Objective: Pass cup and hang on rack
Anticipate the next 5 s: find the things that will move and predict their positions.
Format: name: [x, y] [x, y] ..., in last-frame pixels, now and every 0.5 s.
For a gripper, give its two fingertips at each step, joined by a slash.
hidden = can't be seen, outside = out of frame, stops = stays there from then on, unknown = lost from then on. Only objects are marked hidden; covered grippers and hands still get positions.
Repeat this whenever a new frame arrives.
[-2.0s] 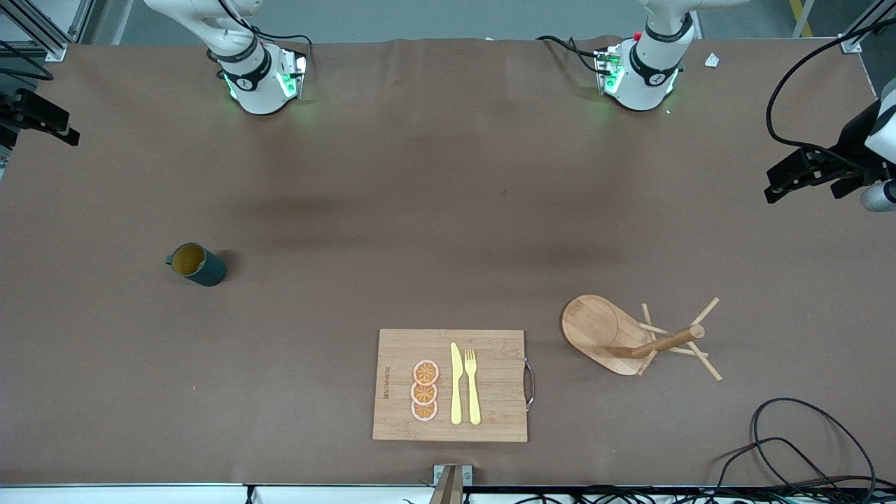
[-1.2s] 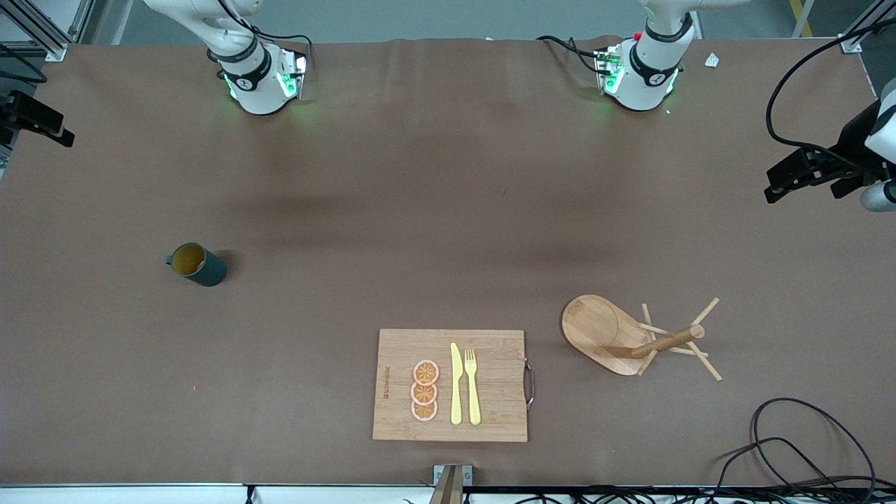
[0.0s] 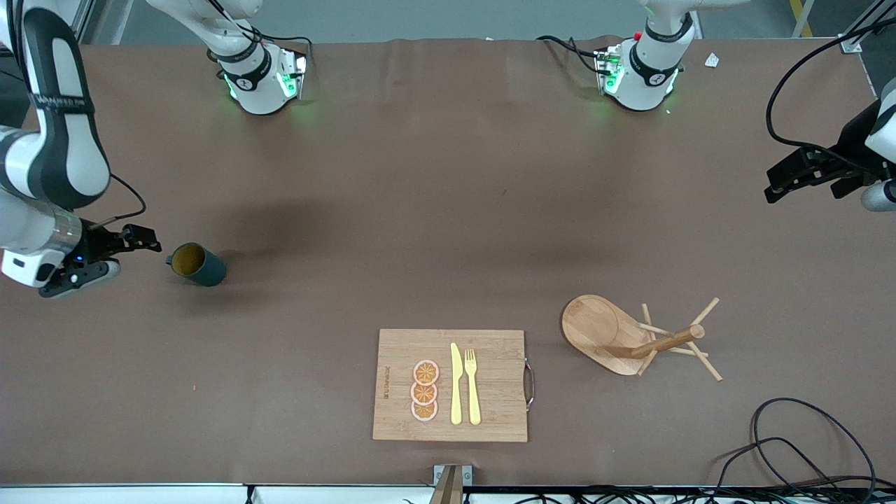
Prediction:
dark teal cup: [197, 265] [197, 265] [197, 265] [220, 261] [286, 251] [381, 239] [440, 239] [451, 244] stops
robot's left gripper: [770, 198]/[831, 194] [769, 198]/[831, 194] [769, 198]/[831, 194] [769, 198]/[831, 194] [769, 198]/[831, 194] [769, 198]/[831, 194] [769, 198]/[831, 194] [768, 199]/[830, 194] [759, 197]/[820, 193] [754, 196]/[813, 190] [703, 192]/[758, 179]
robot's right gripper: [118, 263]/[156, 247] [150, 280]/[182, 260] [177, 278]/[192, 268] [194, 271]/[196, 270] [270, 257]/[271, 257] [369, 242]/[371, 241] [430, 241]/[431, 241] [435, 242]/[437, 242] [435, 241]/[437, 241] [426, 246]/[443, 247] [412, 243]/[450, 242]

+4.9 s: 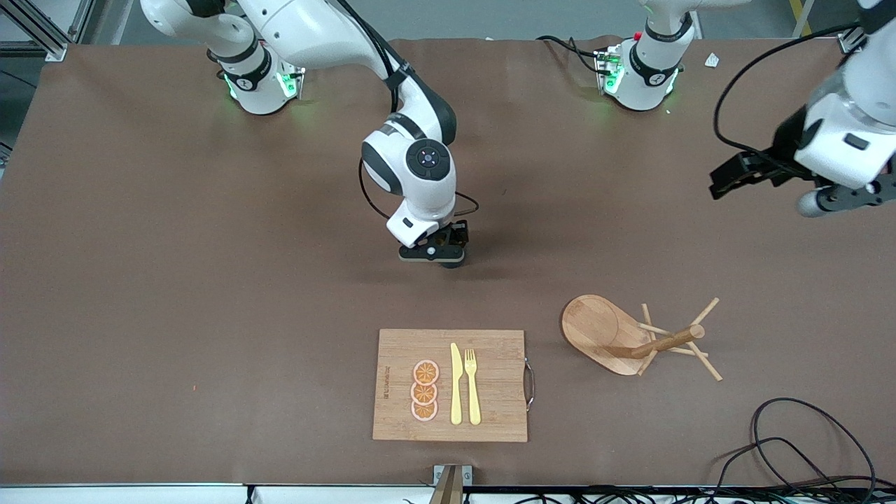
robot's left gripper: [716, 194]/[771, 182] [677, 185]/[733, 172] [577, 180]/[624, 154] [483, 189]/[522, 164] [437, 211]/[471, 189] [429, 227]/[459, 208] [422, 237]/[453, 219] [427, 247]/[456, 230] [432, 250]/[456, 236] [441, 246]/[449, 241] [438, 246]/[445, 242]
robot's right gripper: [414, 244]/[452, 244] [358, 241]/[401, 239] [207, 254]/[254, 248] [99, 245]/[149, 244] [59, 237]/[113, 238] [58, 227]/[112, 229] [61, 222]/[115, 223] [60, 209]/[114, 209] [49, 191]/[103, 193] [36, 166]/[92, 168] [27, 152]/[84, 154]

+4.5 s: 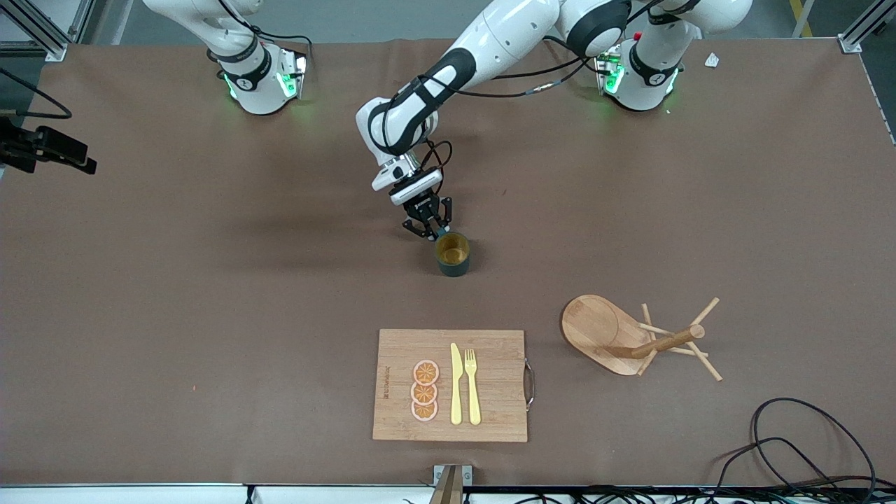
dark teal cup: [452, 253] [455, 253] [458, 253] [492, 261] [527, 270] [578, 288] [609, 299] [626, 307] [646, 313] [642, 337] [640, 336]
robot's left gripper: [441, 246]/[449, 241] [438, 246]/[445, 242] [439, 244]/[446, 238] [448, 233]/[455, 226] [500, 245]/[506, 237] [574, 272]/[577, 262] [616, 290]/[618, 280] [633, 297]/[634, 287] [659, 301]/[660, 292] [660, 307]/[661, 286] [675, 306]/[680, 272]
robot's right gripper: [36, 166]/[92, 168] [27, 152]/[84, 154] stops

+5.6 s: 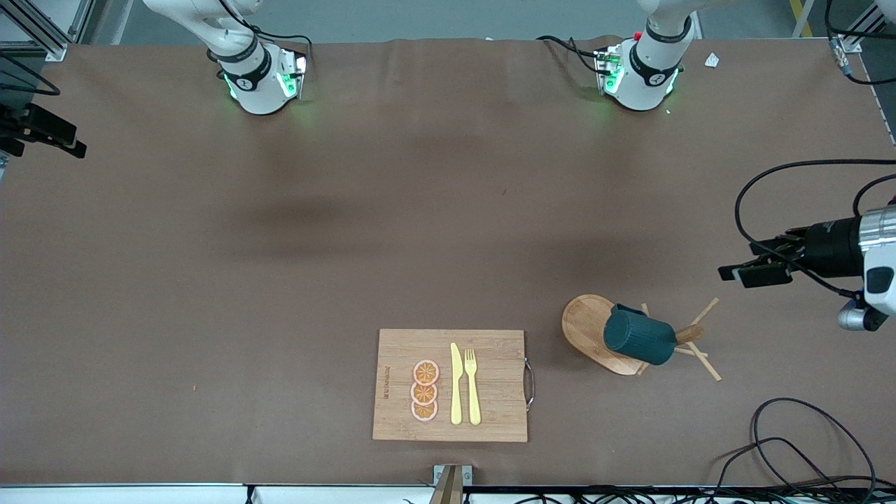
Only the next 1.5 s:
robot's left gripper: [724, 273]/[754, 250] [787, 244]/[838, 230] [781, 212]/[837, 201] [764, 209]/[822, 199]

